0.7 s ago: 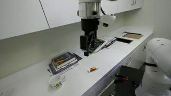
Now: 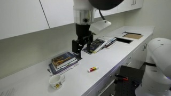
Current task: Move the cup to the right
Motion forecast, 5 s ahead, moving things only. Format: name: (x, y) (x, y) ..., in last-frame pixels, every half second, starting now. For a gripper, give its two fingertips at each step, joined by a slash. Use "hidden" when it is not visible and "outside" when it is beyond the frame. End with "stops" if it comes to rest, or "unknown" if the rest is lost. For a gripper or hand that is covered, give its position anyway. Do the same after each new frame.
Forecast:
white mug with yellow print: (56, 82) (56, 82) (56, 82) (56, 82) (57, 81) (57, 80) (59, 79) (68, 79) (78, 78) (86, 77) (85, 74)
gripper: (88, 50)/(79, 57) (76, 63)/(65, 68) (65, 74)/(53, 76) (62, 79)/(53, 81) (61, 83)/(58, 84) (59, 82)/(57, 82) (65, 75)/(64, 76) (81, 72)/(80, 73) (86, 76)/(86, 77) (88, 74)/(88, 75) (88, 70)/(87, 71)

